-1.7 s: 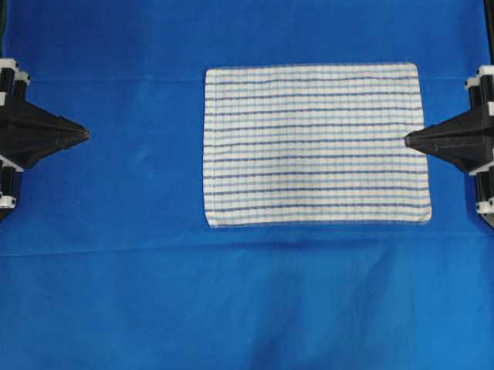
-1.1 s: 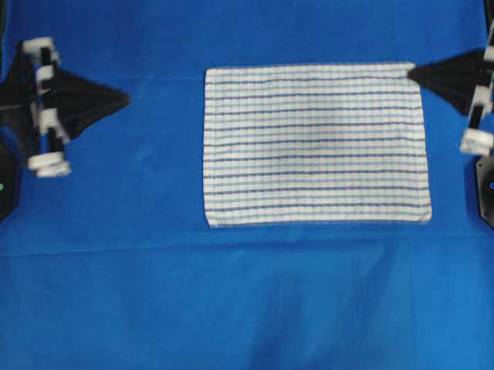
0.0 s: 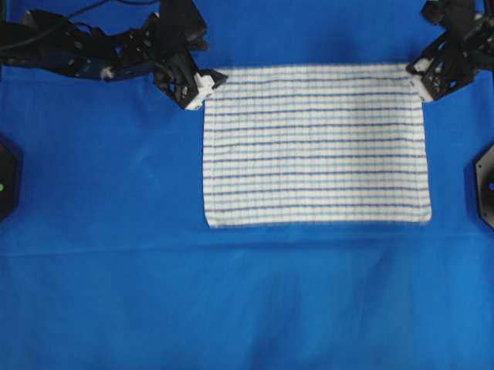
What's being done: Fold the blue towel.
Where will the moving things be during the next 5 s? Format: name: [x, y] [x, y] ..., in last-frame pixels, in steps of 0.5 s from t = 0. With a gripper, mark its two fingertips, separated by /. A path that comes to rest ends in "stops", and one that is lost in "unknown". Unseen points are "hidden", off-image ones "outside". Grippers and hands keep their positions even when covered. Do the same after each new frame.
blue-striped white towel: [316, 145] [316, 144] [316, 144] [315, 142] [316, 150] [317, 166] [318, 179] [317, 184] [316, 187] stops
robot's left gripper: [210, 42]/[231, 79] [213, 57]/[224, 78] [218, 72]/[221, 77] [216, 63]/[218, 67] [220, 71]/[222, 76] [218, 136]/[219, 141] [215, 189]/[215, 195] [212, 213]/[212, 219] [214, 193]/[214, 222] [206, 157]/[209, 191] [203, 132]/[208, 174]
robot's right gripper: [403, 72]/[432, 45] [404, 73]/[424, 54] [408, 70]/[417, 61] [410, 59]/[420, 50] [414, 70]/[423, 61] [412, 121]/[419, 111] [420, 173]/[425, 162] [427, 203]/[430, 191] [426, 206]/[430, 193] [416, 183]/[433, 145] [416, 154]/[439, 118]

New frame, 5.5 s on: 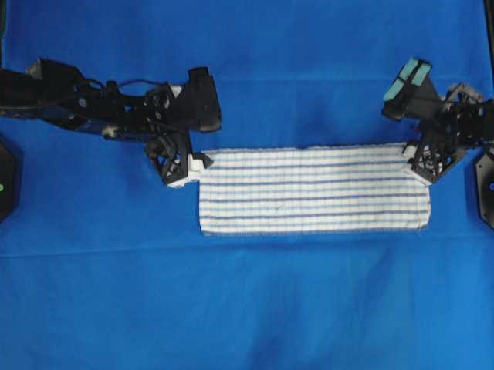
blue-striped white towel: [314, 190] [314, 188] [313, 173] [312, 151] [329, 130] [347, 128] [364, 130] [362, 135] [335, 141] [311, 140] [298, 140]
robot's left gripper: [205, 125]/[212, 164] [209, 144]/[211, 155] [202, 143]/[203, 147] [196, 130]/[197, 135] [217, 149]/[218, 155] [285, 211]/[285, 217] [345, 232]/[345, 238] [385, 241]/[385, 246] [321, 235]/[321, 240] [286, 229]/[286, 234] [280, 205]/[281, 251]
robot's right gripper: [402, 158]/[422, 123] [404, 146]/[412, 135] [405, 137]/[413, 126] [427, 115]/[435, 102] [419, 101]/[428, 89] [386, 32]/[397, 20] [362, 9]/outside [382, 16]/[393, 4] [307, 24]/[316, 12] [290, 27]/[299, 15] [278, 48]/[300, 13]

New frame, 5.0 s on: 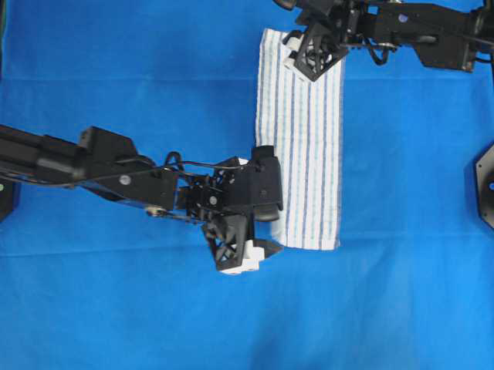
blue-striped white towel: [298, 140] [298, 140] [298, 140] [298, 140] [298, 140] [298, 140] [298, 140] [298, 140] [297, 140] [297, 154] [295, 178]
robot's left gripper: [280, 206]/[282, 251] [245, 133]/[249, 183] [183, 77]/[189, 131] [185, 76]/[192, 128] [226, 16]/[247, 58] [253, 7]/[276, 42] [260, 18]/[277, 44] [269, 35]/[271, 38] [269, 29]/[271, 33] [269, 64]/[271, 68] [258, 154]/[259, 158]
robot's right gripper: [278, 48]/[300, 13] [304, 71]/[324, 29] [356, 113]/[369, 66] [357, 107]/[372, 60] [346, 53]/[373, 18] [328, 54]/[354, 26] [326, 54]/[350, 29] [327, 57]/[336, 45] [332, 49]/[342, 37] [327, 83]/[336, 70] [325, 164]/[330, 148]

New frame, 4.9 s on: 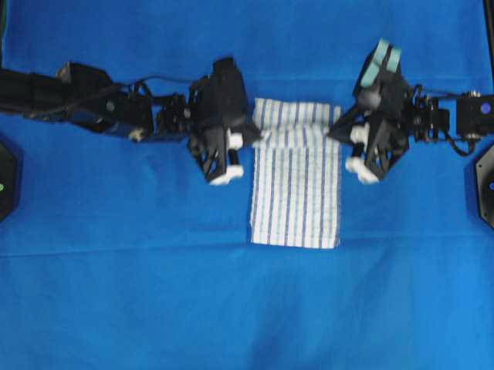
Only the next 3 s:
blue-striped white towel: [296, 174] [295, 190] stops
robot's left gripper: [261, 134]/[262, 138] [256, 206]/[256, 211] [256, 206]/[256, 212] [258, 182]/[255, 225] [217, 153]/[214, 202] [153, 122]/[149, 175] [80, 102]/[77, 156]
robot's right gripper: [326, 142]/[332, 127] [328, 210]/[330, 193] [329, 214]/[331, 197] [329, 232]/[333, 190] [341, 211]/[342, 164] [386, 167]/[388, 114] [421, 157]/[424, 103]

